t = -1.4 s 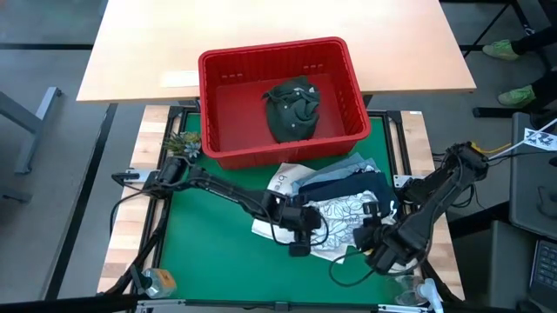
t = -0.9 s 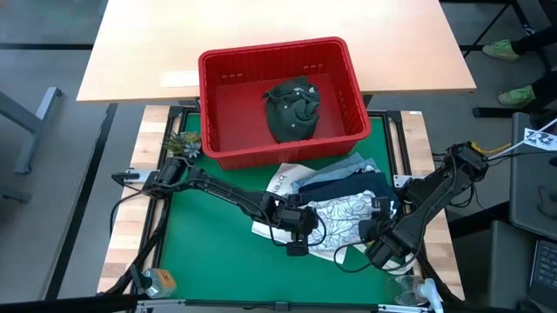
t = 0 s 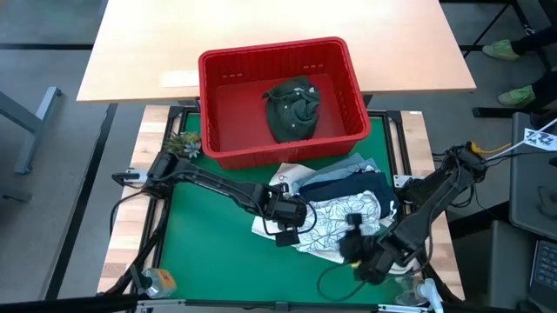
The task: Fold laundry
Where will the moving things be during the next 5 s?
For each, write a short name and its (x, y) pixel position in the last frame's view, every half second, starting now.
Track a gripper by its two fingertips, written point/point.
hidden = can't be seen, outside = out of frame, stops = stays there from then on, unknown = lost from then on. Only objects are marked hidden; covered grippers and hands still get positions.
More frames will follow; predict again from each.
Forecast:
robot's left gripper: (294, 216)/(294, 220) (299, 211)/(299, 215) (299, 198)/(300, 202) (279, 208)/(279, 208) (251, 227)/(251, 227) (264, 225)/(264, 225) (271, 221)/(275, 228) (293, 231)/(298, 239) (293, 236)/(299, 243) (296, 231)/(301, 238) (299, 229)/(304, 236)
robot's right gripper: (339, 247)/(339, 240) (317, 247)/(316, 241) (324, 252)/(322, 246) (339, 248)/(337, 242) (364, 242)/(364, 235) (376, 227)/(377, 221) (379, 230)/(380, 224) stops

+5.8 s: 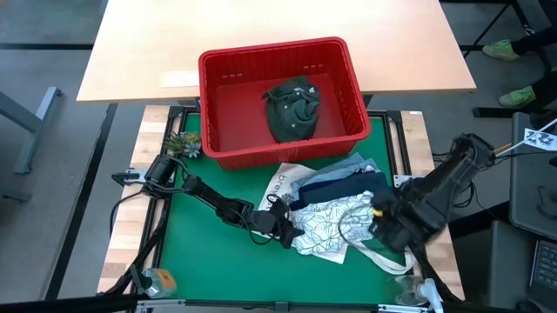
white patterned garment: (336, 223) (336, 223) (336, 223) (336, 224) (335, 224) (334, 224) (335, 224) (339, 220) (343, 216) (346, 212) (347, 206)
robot's left gripper: (300, 227)/(304, 233) (300, 228)/(304, 234) (300, 228)/(304, 234) (300, 228)/(304, 234) (301, 228)/(305, 234) (303, 232)/(305, 235) (310, 232)/(311, 232) (322, 228)/(322, 228) (330, 217)/(330, 218) (334, 201)/(334, 201) (334, 189)/(335, 189)
robot's right gripper: (374, 215)/(382, 203) (374, 208)/(382, 198) (375, 209)/(384, 199) (366, 214)/(373, 204) (366, 214)/(370, 208) (362, 215)/(362, 214) (358, 216)/(359, 216) (355, 215)/(355, 214) (356, 207)/(356, 207) (361, 195)/(361, 195) (366, 188)/(366, 188)

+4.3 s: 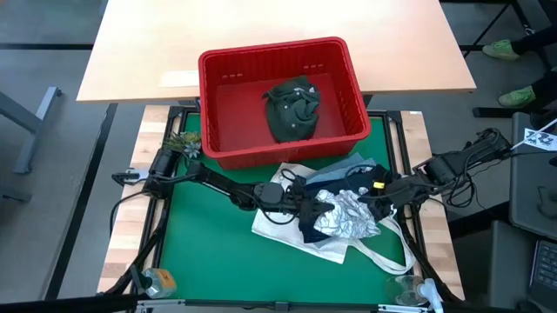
white patterned garment: (346, 214) (346, 208) (347, 203) (346, 203) stops
robot's left gripper: (334, 207)/(334, 208) (334, 193)/(335, 193) (334, 194)/(334, 194) (320, 211)/(321, 212) (315, 208)/(317, 211) (308, 213)/(311, 218) (308, 214)/(311, 220) (308, 215)/(311, 220) (306, 222)/(308, 226) (305, 220)/(308, 224) (307, 214)/(309, 218)
robot's right gripper: (358, 200)/(358, 200) (364, 191)/(364, 191) (369, 184)/(369, 184) (379, 184)/(379, 184) (378, 188)/(382, 184) (376, 204)/(381, 198) (371, 211)/(377, 206) (368, 215)/(373, 210) (381, 204)/(381, 203) (381, 203)/(382, 201) (380, 207)/(386, 200)

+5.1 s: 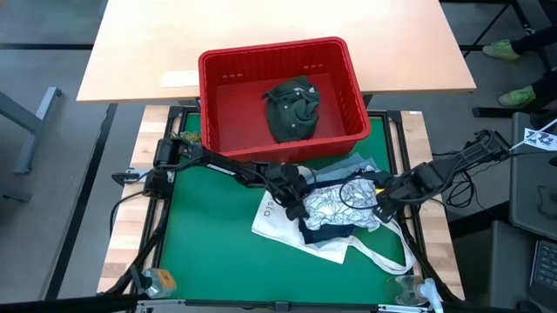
robot's left gripper: (306, 213)/(308, 217) (304, 211)/(306, 216) (308, 203)/(310, 208) (300, 200)/(303, 206) (299, 204)/(300, 211) (307, 210)/(311, 218) (307, 219)/(310, 228) (309, 205)/(313, 213) (312, 201)/(316, 208) (313, 199)/(316, 206) (312, 194)/(316, 200)
robot's right gripper: (381, 206)/(386, 200) (361, 211)/(364, 204) (347, 214)/(350, 205) (350, 220)/(353, 211) (339, 216)/(342, 207) (337, 211)/(341, 201) (339, 212)/(342, 203) (321, 231)/(322, 220) (315, 224)/(316, 215) (314, 223)/(315, 215) (316, 230)/(317, 228)

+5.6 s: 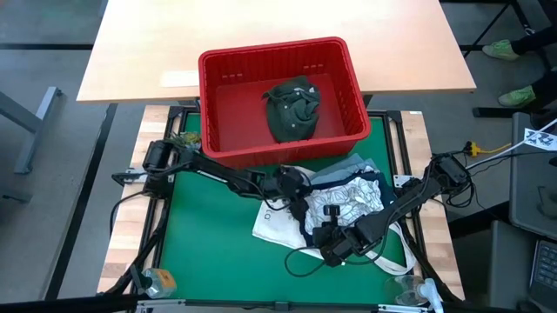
robot's left gripper: (306, 187)/(310, 194) (307, 197)/(310, 205) (305, 211)/(308, 220) (315, 221)/(317, 230) (315, 223)/(317, 232) (315, 222)/(317, 231) (315, 224)/(318, 233) (313, 226)/(316, 234) (311, 227)/(314, 235) (314, 227)/(316, 235) (316, 223)/(318, 231)
robot's right gripper: (318, 234)/(318, 232) (319, 236)/(319, 234) (325, 244)/(324, 232) (337, 227)/(337, 215) (351, 200)/(354, 189) (354, 201)/(358, 190) (355, 195)/(355, 195) (370, 186)/(370, 186) (383, 183)/(383, 183) (382, 184)/(384, 181) (381, 190)/(385, 182)

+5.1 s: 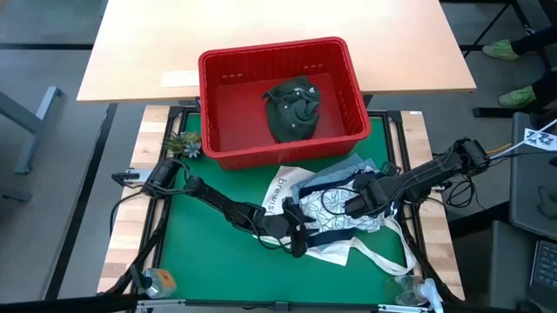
robot's left gripper: (316, 221)/(319, 230) (317, 206)/(321, 213) (318, 208)/(321, 215) (318, 207)/(321, 215) (318, 207)/(321, 215) (311, 206)/(315, 214) (311, 206)/(314, 213) (315, 208)/(318, 216) (316, 223)/(318, 231) (319, 222)/(321, 231) (312, 225)/(314, 233)
robot's right gripper: (378, 190)/(382, 182) (378, 199)/(385, 192) (372, 223)/(379, 216) (374, 228)/(381, 222) (373, 224)/(379, 219) (384, 226)/(385, 226) (396, 225)/(397, 224) (395, 226)/(398, 223) (396, 221)/(402, 215) (376, 200)/(382, 195) (375, 192)/(381, 188)

